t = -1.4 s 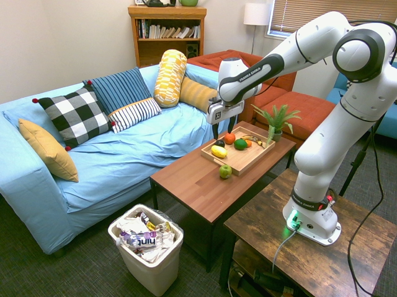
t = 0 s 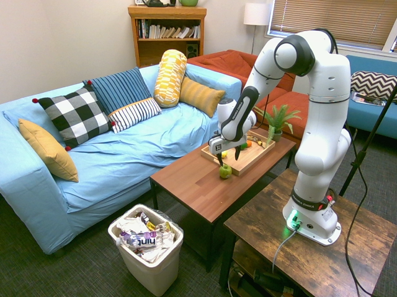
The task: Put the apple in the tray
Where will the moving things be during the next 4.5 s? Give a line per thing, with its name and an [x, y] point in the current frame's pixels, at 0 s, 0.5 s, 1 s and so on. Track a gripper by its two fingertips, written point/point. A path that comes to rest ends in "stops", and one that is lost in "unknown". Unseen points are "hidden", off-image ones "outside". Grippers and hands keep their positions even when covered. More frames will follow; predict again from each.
green apple: [225, 171] [225, 171] [225, 171] [224, 172] [223, 167] [237, 151] [241, 150] [240, 152] stops
robot gripper: [222, 166]/[236, 160] [221, 172]/[235, 166] [219, 176]/[233, 170] [218, 177]/[232, 172] [218, 172]/[230, 167] [231, 155]/[244, 152] [235, 154]/[248, 152] [234, 155]/[247, 153] [232, 157]/[246, 154] [231, 153]/[246, 151]

